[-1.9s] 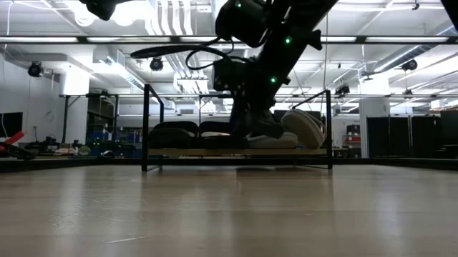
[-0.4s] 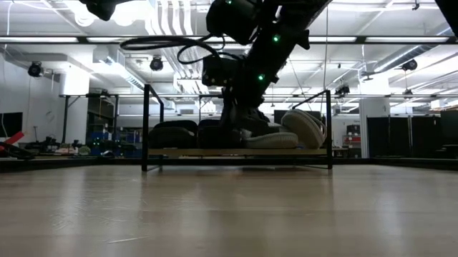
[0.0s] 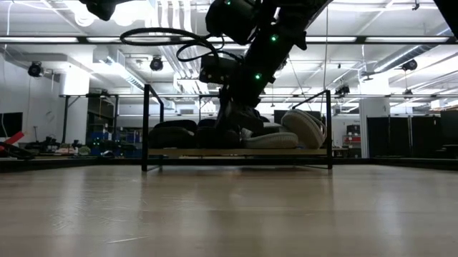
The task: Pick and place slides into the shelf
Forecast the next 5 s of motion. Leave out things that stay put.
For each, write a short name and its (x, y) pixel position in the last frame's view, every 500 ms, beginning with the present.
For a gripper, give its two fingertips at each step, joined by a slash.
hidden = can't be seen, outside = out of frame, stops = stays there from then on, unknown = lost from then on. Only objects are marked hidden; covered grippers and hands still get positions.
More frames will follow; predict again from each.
robot's right gripper: (216, 131)/(216, 130) (213, 131)/(213, 128) (213, 115)/(216, 106) (266, 119)/(264, 110) (263, 124)/(262, 116) (263, 132)/(262, 124) (260, 130)/(259, 126) (256, 127)/(256, 127) (252, 127)/(252, 127) (253, 110)/(254, 103) (277, 102)/(278, 94)

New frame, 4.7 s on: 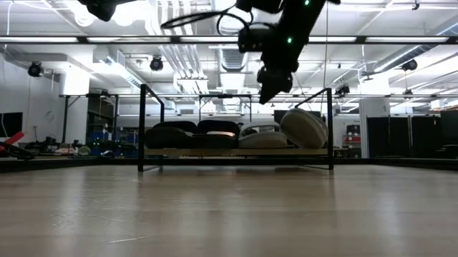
black metal shoe rack with wooden shelf: (236, 139) (236, 139) (236, 139) (236, 139) (238, 139) (243, 139) (249, 139) (253, 139) (258, 139) (264, 139) (273, 139)
black slide sandal: (170, 136) (170, 136) (170, 136) (170, 136) (172, 136) (177, 135) (182, 135) (186, 135) (190, 135) (197, 135) (206, 135)
black slide sandal: (216, 135) (216, 135) (216, 135) (216, 135) (218, 135) (223, 135) (228, 134) (232, 134) (237, 134) (244, 134) (252, 134)
white slide sandal: (263, 136) (263, 136) (263, 136) (263, 136) (264, 136) (270, 135) (275, 135) (280, 135) (285, 135) (292, 135) (301, 135)
white slide sandal: (304, 128) (304, 128) (304, 128) (304, 128) (306, 127) (310, 125) (315, 122) (318, 121) (323, 120) (330, 119) (339, 118)
robot's right gripper: (261, 103)/(263, 96) (286, 102)/(286, 93) (300, 113)/(300, 102) (310, 127)/(309, 119) (312, 121)/(312, 120) (323, 109)/(323, 108) (331, 113)/(330, 112) (340, 131)/(340, 130) (343, 124)/(343, 124) (345, 106)/(345, 106) (353, 111)/(352, 111)

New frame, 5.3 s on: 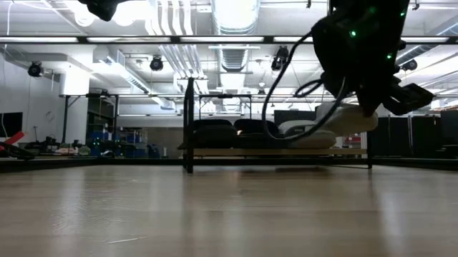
black metal shoe rack with wooden shelf: (278, 139) (282, 139) (285, 139) (287, 139) (289, 139) (290, 139) (285, 139) (272, 139) (259, 139) (252, 139) (253, 139)
black slide sandal: (212, 135) (215, 135) (218, 134) (220, 134) (224, 134) (225, 134) (220, 134) (205, 134) (191, 134) (182, 134) (183, 134)
black slide sandal: (258, 134) (261, 134) (265, 134) (268, 134) (272, 134) (274, 134) (268, 134) (253, 134) (239, 134) (230, 133) (231, 133)
white slide sandal: (306, 135) (311, 134) (315, 134) (319, 134) (323, 135) (324, 135) (316, 134) (302, 134) (288, 134) (280, 134) (281, 134)
white slide sandal: (345, 119) (346, 120) (348, 112) (348, 110) (352, 117) (355, 123) (348, 124) (331, 119) (314, 113) (306, 112) (313, 116)
robot's right gripper: (365, 113)/(365, 113) (374, 130)/(374, 130) (370, 102)/(370, 102) (366, 96)/(366, 96) (377, 107)/(377, 107) (378, 123)/(378, 123) (358, 123)/(357, 122) (334, 118)/(334, 118) (317, 114)/(317, 114) (326, 88)/(326, 88) (341, 98)/(341, 97)

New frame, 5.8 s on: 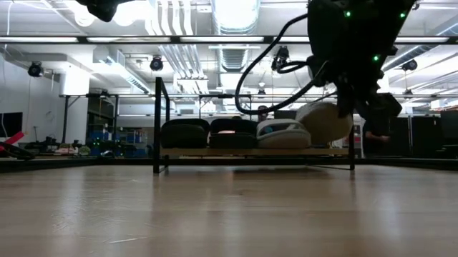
black metal shoe rack with wooden shelf: (254, 139) (263, 139) (272, 139) (277, 139) (263, 139) (250, 139) stops
black slide sandal: (185, 134) (194, 134) (203, 134) (207, 133) (193, 133) (181, 133) stops
black slide sandal: (233, 133) (241, 133) (250, 133) (254, 133) (241, 133) (229, 133) stops
white slide sandal: (283, 134) (292, 134) (301, 134) (306, 134) (293, 133) (280, 133) stops
white slide sandal: (323, 124) (330, 121) (336, 119) (339, 119) (329, 124) (320, 125) (323, 127) stops
robot's right gripper: (339, 115)/(339, 115) (341, 95)/(340, 95) (357, 107)/(357, 106) (361, 118)/(361, 118) (336, 127)/(336, 127) (331, 127)/(331, 126) (342, 123)/(337, 118) (343, 106)/(337, 97) (298, 68)/(292, 64) (277, 73)/(272, 76) (270, 84)/(268, 88)

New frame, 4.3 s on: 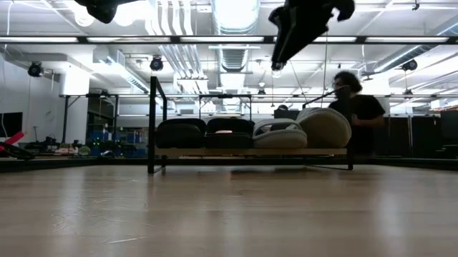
robot's right gripper: (281, 61)/(275, 61) (273, 79)/(270, 82) (270, 102)/(268, 105) (269, 113)/(268, 118) (275, 115)/(274, 121) (273, 119)/(271, 121) (272, 124)/(272, 124) (268, 117)/(268, 117) (270, 114)/(270, 114) (264, 106)/(264, 106) (263, 113)/(263, 113)

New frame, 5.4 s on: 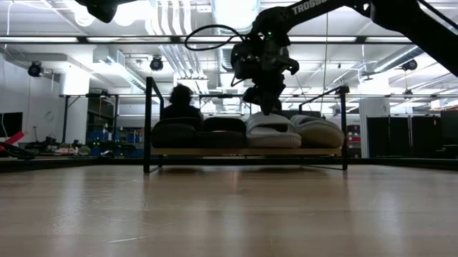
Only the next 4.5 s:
robot's right gripper: (266, 115)/(266, 115) (263, 109)/(260, 112) (246, 74)/(243, 81) outside outside outside (267, 8)/(267, 10) (290, 23)/(290, 25) (329, 34)/(327, 35) (339, 47)/(339, 47)

